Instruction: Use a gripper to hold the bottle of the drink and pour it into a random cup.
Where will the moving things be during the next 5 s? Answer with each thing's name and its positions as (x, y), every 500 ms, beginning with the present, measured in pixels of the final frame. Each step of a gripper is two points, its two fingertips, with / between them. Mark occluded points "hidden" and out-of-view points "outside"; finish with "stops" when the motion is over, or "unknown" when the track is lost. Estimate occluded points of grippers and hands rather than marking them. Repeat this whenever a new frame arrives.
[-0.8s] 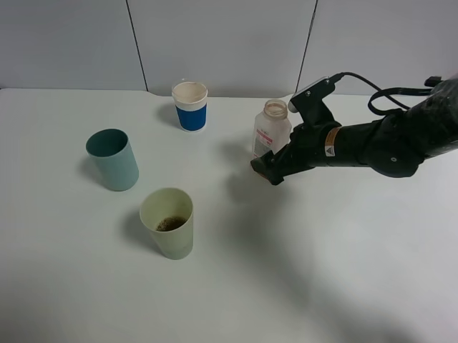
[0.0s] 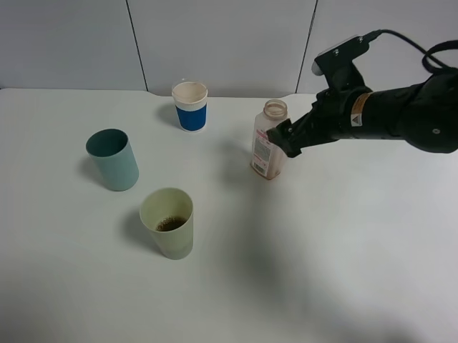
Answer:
black robot gripper: (269, 136)/(272, 130) (303, 92)/(305, 87) (364, 68)/(365, 58) (395, 57)/(396, 46) outside outside outside outside outside outside outside

